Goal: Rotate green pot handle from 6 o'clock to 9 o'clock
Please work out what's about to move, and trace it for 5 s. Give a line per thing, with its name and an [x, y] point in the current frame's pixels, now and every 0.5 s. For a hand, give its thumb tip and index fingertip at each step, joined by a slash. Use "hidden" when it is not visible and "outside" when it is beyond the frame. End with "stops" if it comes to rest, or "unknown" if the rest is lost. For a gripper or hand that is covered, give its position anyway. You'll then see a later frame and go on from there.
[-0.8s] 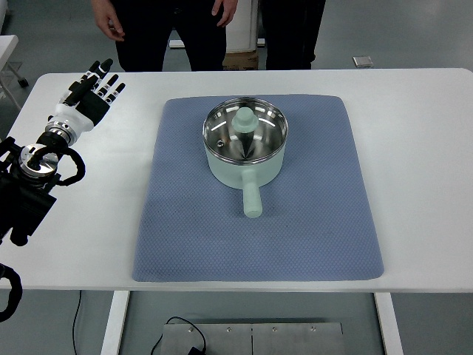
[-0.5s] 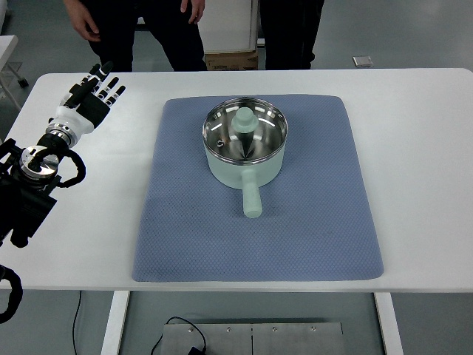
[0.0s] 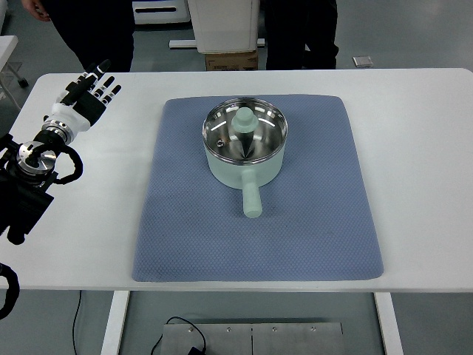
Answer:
green pot with lid: [245, 147] [245, 147] [245, 147] [245, 147] [245, 147] [244, 147] [242, 146] [239, 145] [238, 144] stops
black and white robot hand: [92, 77]/[94, 64] [120, 4]/[113, 1] [224, 103]/[244, 70] [303, 189]/[344, 134] [274, 218]/[316, 171] [247, 234]/[288, 192] [223, 230]/[262, 190] [199, 226]/[236, 188] [174, 207]/[208, 168] [156, 188]/[186, 150] [149, 156]/[175, 115]

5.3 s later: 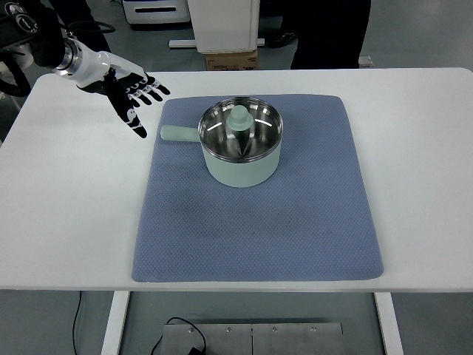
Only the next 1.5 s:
black and white robot hand: [145, 136]/[169, 93] [182, 55]/[188, 17] [107, 20]/[118, 1] [71, 64]/[86, 44]

